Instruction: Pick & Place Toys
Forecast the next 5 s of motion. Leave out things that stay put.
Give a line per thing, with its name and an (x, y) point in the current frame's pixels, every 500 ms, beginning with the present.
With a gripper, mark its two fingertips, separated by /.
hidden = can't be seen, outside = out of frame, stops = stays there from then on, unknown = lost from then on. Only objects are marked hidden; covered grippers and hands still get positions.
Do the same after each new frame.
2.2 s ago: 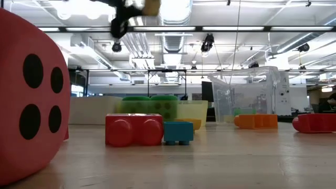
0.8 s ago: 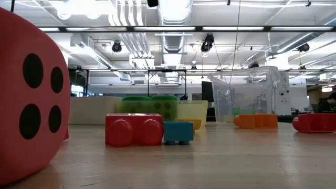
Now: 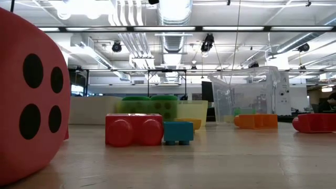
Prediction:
small wooden block: hidden hidden (242, 65) (249, 85) (249, 101) (249, 109) (248, 111) stops
robot's left gripper: outside (173, 2)/outside (150, 11)/outside (145, 3)/outside (145, 4)/outside (145, 5)/outside (145, 5)/outside (144, 7)/outside (122, 19)/outside (79, 14)/outside (30, 76)/outside
robot's right gripper: outside outside (233, 60)/(236, 63) (245, 88)/(248, 89) (245, 104)/(247, 105) (248, 114)/(251, 115) (245, 112)/(249, 113) (242, 109)/(252, 113) (237, 83)/(247, 90) (234, 59)/(247, 70) (240, 46)/(249, 61)

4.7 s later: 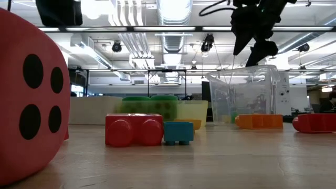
large red foam die: (24, 97) (24, 97) (23, 96) (23, 95) (22, 95) (22, 96) (43, 66) (91, 21) (172, 0) hidden hidden
robot's left gripper: (72, 27)/outside (12, 92)/outside (21, 85)/outside (11, 120)/outside outside outside (40, 79)/(17, 41) (90, 22)/outside outside outside outside
robot's right gripper: (235, 56)/(246, 68) (244, 33)/(251, 52) (255, 13)/(261, 40) (251, 11)/(258, 38) (251, 11)/(258, 38) (250, 11)/(258, 38) (248, 8)/(256, 36) outside/(246, 8) outside outside outside

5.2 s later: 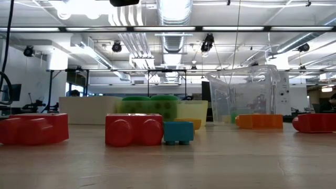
large red foam die: hidden hidden hidden hidden hidden (186, 41) (186, 56) (184, 72) (190, 85) (189, 91) (188, 96)
robot's left gripper: outside outside outside outside (151, 0)/outside (114, 10)/outside (104, 16)/outside (92, 22)/outside stops
robot's right gripper: outside outside outside outside outside (188, 19)/(188, 25) (187, 43)/(188, 45) (183, 63)/(183, 62) (189, 72)/(190, 70) (191, 81)/(191, 80) (184, 84)/(184, 82)

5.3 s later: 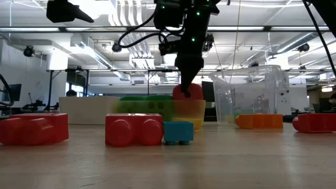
large red foam die: (188, 100) (188, 106) stops
long orange toy brick: (259, 121) (259, 121) (259, 121) (259, 121) (259, 121) (259, 121) (259, 121) (259, 121) (264, 118) (254, 104) (239, 82)
robot's right gripper: (185, 91)/(185, 90) (184, 98)/(184, 97) (183, 101)/(184, 98) (183, 91)/(185, 88) (218, 67)/(210, 72) (258, 105)/(244, 104) (261, 114)/(247, 111) (260, 117)/(241, 113) (265, 128)/(249, 125) (256, 125)/(248, 122) (221, 84)/(216, 86)

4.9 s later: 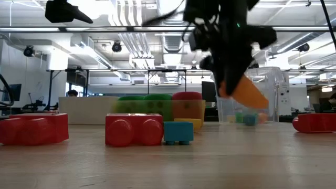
long orange toy brick: (243, 91) (224, 46) (225, 37) (246, 76) (253, 94) (254, 96) (254, 100) (258, 108) stops
robot's right gripper: (228, 95)/(222, 97) (206, 45)/(203, 50) (210, 35)/(211, 39) (230, 77)/(234, 78) (237, 95)/(241, 96) (240, 100)/(244, 101) (239, 100)/(244, 101) (242, 112)/(246, 112) (240, 111)/(249, 111) (238, 103)/(250, 104) (238, 61)/(241, 67)

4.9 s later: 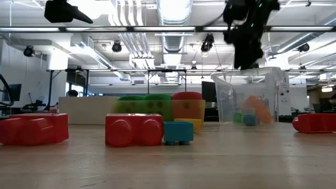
red toy brick: (317, 123) (317, 123) (317, 123) (317, 123) (316, 121) (313, 117) (274, 59) (230, 30) (231, 47) (238, 75) (242, 92)
robot's left gripper: (93, 23)/outside (93, 23)/outside (93, 23)/outside (92, 23)/outside (92, 22)/outside (92, 22)/outside (91, 22)/outside (90, 31)/outside (93, 35)/outside stops
robot's right gripper: (236, 70)/(241, 75) (264, 50)/(251, 55) (307, 87)/(274, 86) (333, 126)/(296, 120) (331, 138)/(304, 133) (315, 126)/(299, 125) (274, 67)/(261, 73) (214, 21)/(213, 27) (231, 58)/(235, 61) (244, 94)/(247, 94) (238, 97)/(242, 97)

